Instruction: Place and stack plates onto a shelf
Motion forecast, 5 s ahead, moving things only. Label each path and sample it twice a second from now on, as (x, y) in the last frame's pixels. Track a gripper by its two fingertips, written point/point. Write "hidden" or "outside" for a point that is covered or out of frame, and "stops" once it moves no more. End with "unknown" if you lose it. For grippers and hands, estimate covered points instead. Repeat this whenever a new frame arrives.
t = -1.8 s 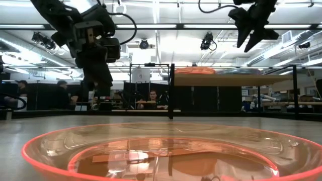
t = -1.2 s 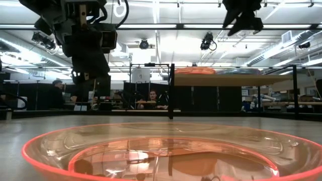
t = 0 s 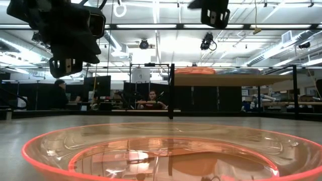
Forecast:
translucent orange plate: (174, 154) (174, 154) (172, 154) (167, 155) (163, 156) (162, 157) (164, 158) (166, 159) (169, 159) (171, 160) (187, 140)
robot's right gripper: outside/(191, 9) (196, 28)/(196, 54) (199, 92)/(202, 108) (200, 98)/(203, 112) (206, 120)/(209, 134) (206, 129)/(208, 138) (209, 135)/(209, 137) (209, 136)/(209, 136) (212, 136)/(212, 136) (213, 136)/(213, 136) (207, 132)/(207, 132)

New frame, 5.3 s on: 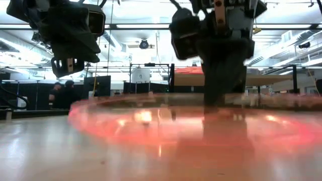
translucent orange plate: (202, 120) (212, 20) (199, 10) (197, 25) (197, 45) (196, 60) (194, 68) stops
robot's right gripper: (208, 102)/(208, 102) (217, 46)/(217, 46) (210, 23)/(211, 23) (212, 30)/(212, 30) (215, 51)/(215, 51) (211, 66)/(211, 66) (209, 68)/(210, 69) (208, 67)/(209, 68) (206, 66)/(210, 69) (206, 66)/(210, 69) (204, 51)/(208, 56)

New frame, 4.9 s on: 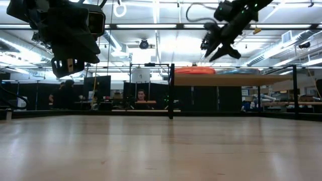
robot's right gripper: (205, 57)/(209, 61) (204, 17)/(206, 25) outside outside outside outside outside outside outside outside outside

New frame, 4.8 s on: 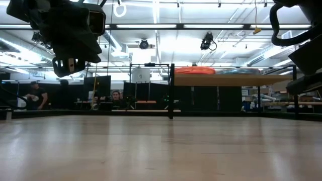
translucent teal plate: hidden hidden hidden (290, 52) (242, 31) (210, 37) (211, 43) (218, 46) (222, 47) (240, 47) (241, 58)
robot's right gripper: outside outside outside (266, 55)/(266, 55) (218, 33)/(218, 33) (208, 36)/(208, 36) (219, 39)/(219, 39) (229, 42)/(229, 42) (232, 42)/(232, 42) (246, 42)/(246, 42) (247, 51)/(247, 51)

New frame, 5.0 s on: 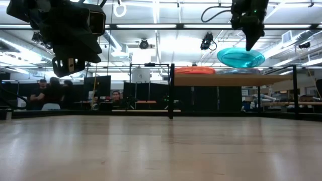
translucent teal plate: (241, 58) (239, 63) (238, 68) (238, 70) stops
robot's left gripper: (99, 62)/(99, 54) (99, 62)/(99, 54) (99, 62)/(99, 54) (99, 62)/(99, 54) (99, 62)/(100, 54) (112, 63)/(113, 56) (144, 23)/(144, 16) (150, 10)/(150, 3) outside outside outside
robot's right gripper: (247, 51)/(247, 51) (244, 59)/(244, 59) (244, 64)/(244, 64) (244, 64)/(244, 64) (243, 63)/(245, 64) (240, 62)/(241, 63) (229, 54)/(230, 56) (206, 38)/(206, 42) outside outside outside

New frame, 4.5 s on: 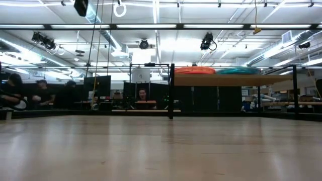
robot's left gripper: outside outside (83, 5)/(83, 4) (88, 22)/(88, 21) (83, 26)/(83, 26) (79, 25)/(79, 24) (79, 20)/(78, 19) (81, 17)/(81, 17) (83, 27)/(83, 27) (89, 42)/(89, 42) (89, 51)/(89, 51)
robot's right gripper: outside outside (248, 1)/(246, 6) (252, 11)/(249, 17) (258, 15)/(255, 20) (257, 28)/(254, 33) (255, 28)/(252, 33) (252, 33)/(249, 38) stops

